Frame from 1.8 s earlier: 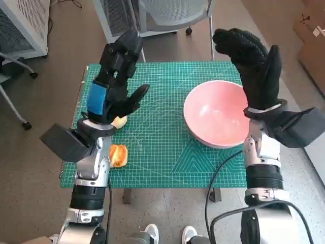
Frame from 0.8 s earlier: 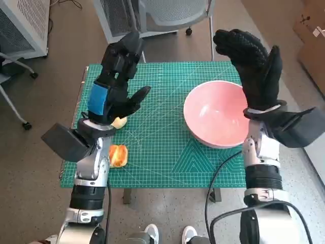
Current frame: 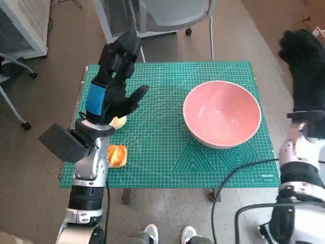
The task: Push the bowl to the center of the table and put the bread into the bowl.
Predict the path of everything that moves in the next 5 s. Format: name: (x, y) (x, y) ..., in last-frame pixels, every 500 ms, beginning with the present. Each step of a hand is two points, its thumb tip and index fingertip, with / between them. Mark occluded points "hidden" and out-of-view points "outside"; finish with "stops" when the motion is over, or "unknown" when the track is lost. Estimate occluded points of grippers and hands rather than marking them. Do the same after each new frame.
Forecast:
pink bowl: (222, 114) (220, 115) (218, 115) (216, 116) (195, 120) (184, 121) stops
hand on the left: (148, 87)/(136, 29) (146, 89)/(134, 32) (144, 91)/(132, 35) (142, 93)/(130, 38) (136, 96)/(119, 45) (132, 96)/(114, 46) (128, 97)/(107, 48) (117, 99)/(94, 46) (107, 115)/(87, 52) (104, 145)/(99, 82) (104, 160)/(109, 107)
hand on the right: (323, 47)/(286, 33) (309, 58)/(276, 49) (295, 68)/(266, 64) (281, 79)/(256, 80) (254, 72)/(231, 74) (236, 63)/(213, 65) (233, 55)/(208, 57) (262, 35)/(219, 29) (295, 35)/(232, 16) (297, 40)/(232, 19) (295, 41)/(230, 20)

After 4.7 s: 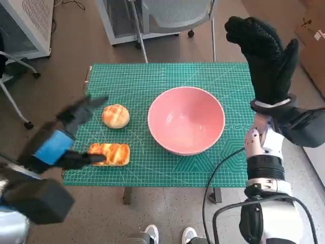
long striped bread: (106, 156) (106, 156) (106, 156) (106, 155) (104, 152) (104, 154) (112, 144) (144, 115) (183, 102) (192, 108) (187, 119)
hand on the left: (106, 158)/(107, 98) (103, 161)/(109, 113) (101, 164)/(112, 128) (99, 165)/(113, 137) (100, 164)/(111, 135) (100, 165)/(111, 138) (104, 156)/(122, 128) (133, 127)/(155, 98) (170, 112)/(194, 86) (181, 117)/(203, 91) (176, 119)/(199, 87)
hand on the right: (295, 40)/(230, 19) (295, 41)/(230, 20) (296, 41)/(230, 21) (297, 43)/(231, 22) (298, 46)/(232, 24) (298, 48)/(232, 26) (297, 50)/(232, 29) (293, 53)/(228, 31) (300, 53)/(233, 29) (305, 56)/(239, 30) (305, 57)/(239, 32)

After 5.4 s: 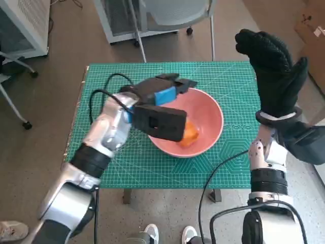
round bread bun: hidden (114, 117) (114, 117) (114, 117) (114, 117) (114, 117) (114, 117) (112, 110) (114, 101) (124, 91) (166, 97)
hand on the left: (172, 121)/(197, 83) (134, 112)/(160, 66) (108, 112)/(127, 66) (102, 115)/(120, 71) (109, 118)/(124, 81) (110, 122)/(122, 87) (112, 125)/(121, 100) (112, 120)/(120, 97) (113, 111)/(124, 89) (120, 104)/(135, 79) (158, 108)/(179, 83)
hand on the right: (304, 58)/(240, 33) (308, 58)/(242, 32) (305, 58)/(241, 34) (299, 56)/(236, 35) (299, 54)/(235, 34) (306, 54)/(238, 31) (310, 57)/(241, 33) (311, 58)/(243, 33) (311, 57)/(243, 32) (310, 58)/(242, 33) (303, 59)/(236, 35)

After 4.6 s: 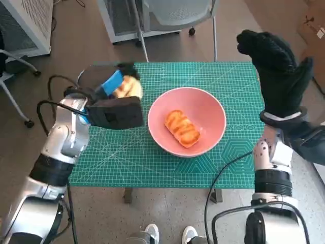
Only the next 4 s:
round bread bun: (127, 89) (175, 99) (196, 106) (199, 112) (199, 119) stops
hand on the left: (122, 102)/(138, 77) (167, 110)/(189, 84) (185, 115)/(211, 94) (185, 117)/(212, 90) (185, 118)/(214, 85) (182, 108)/(207, 63) (176, 83)/(177, 19) (157, 76)/(155, 11) (138, 68)/(134, 4)
hand on the right: (309, 58)/(241, 33) (302, 59)/(235, 36) (309, 63)/(241, 37) (312, 63)/(245, 37) (315, 62)/(248, 36) (317, 55)/(250, 30) (323, 47)/(252, 21) (323, 37)/(252, 13) (324, 27)/(252, 5)

